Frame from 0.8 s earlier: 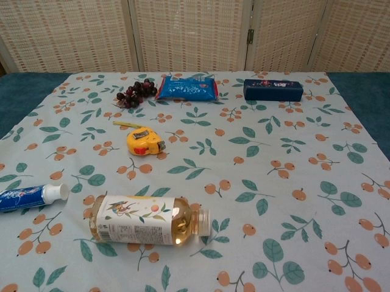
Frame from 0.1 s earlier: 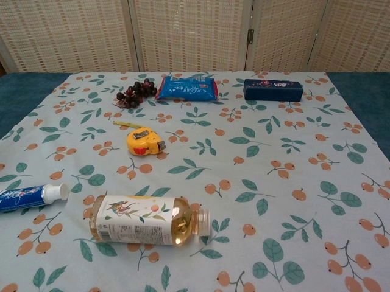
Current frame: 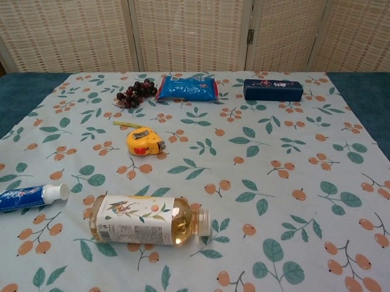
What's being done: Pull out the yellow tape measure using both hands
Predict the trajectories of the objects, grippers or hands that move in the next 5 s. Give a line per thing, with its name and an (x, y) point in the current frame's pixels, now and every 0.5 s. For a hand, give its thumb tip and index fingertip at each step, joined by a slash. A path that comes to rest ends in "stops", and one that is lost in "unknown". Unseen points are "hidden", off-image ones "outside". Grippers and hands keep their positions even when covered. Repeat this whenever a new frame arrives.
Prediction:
yellow tape measure: (145, 141) (145, 141) (145, 141) (145, 141) (141, 144) (138, 147) (138, 147) (139, 146) (144, 134) (157, 103) (185, 70)
left robot hand: outside (76, 136)/(114, 98) (105, 146)/(143, 113) (118, 153)/(153, 125) (119, 158)/(151, 132) (119, 159)/(147, 133) (122, 159)/(146, 134) (125, 159)/(144, 133) (132, 148)/(147, 119) (146, 120)/(158, 86) (174, 92)/(184, 51)
right robot hand: outside outside outside outside outside outside outside outside outside (389, 54)/(375, 33) (279, 54)/(265, 36)

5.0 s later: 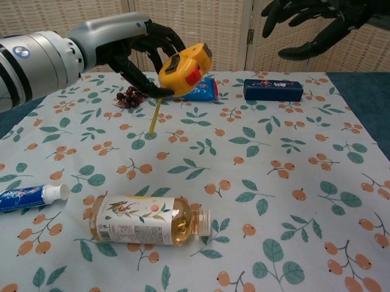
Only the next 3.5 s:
yellow tape measure: (185, 70) (207, 71) (211, 72) (206, 77) (202, 83) (185, 95) (162, 113) (145, 128)
left robot hand: (174, 92)/(184, 51) (195, 94)/(207, 50) (199, 95)/(212, 50) (194, 100)/(207, 57) (189, 105)/(202, 63) (172, 116)/(185, 76) (150, 132)/(162, 96) (134, 146)/(145, 113)
right robot hand: (279, 54)/(265, 36) (241, 64)/(231, 47) (238, 68)/(233, 48) (241, 68)/(244, 56) (243, 69)/(250, 61) (259, 65)/(267, 57) (297, 44)/(307, 35) (334, 20)/(347, 8)

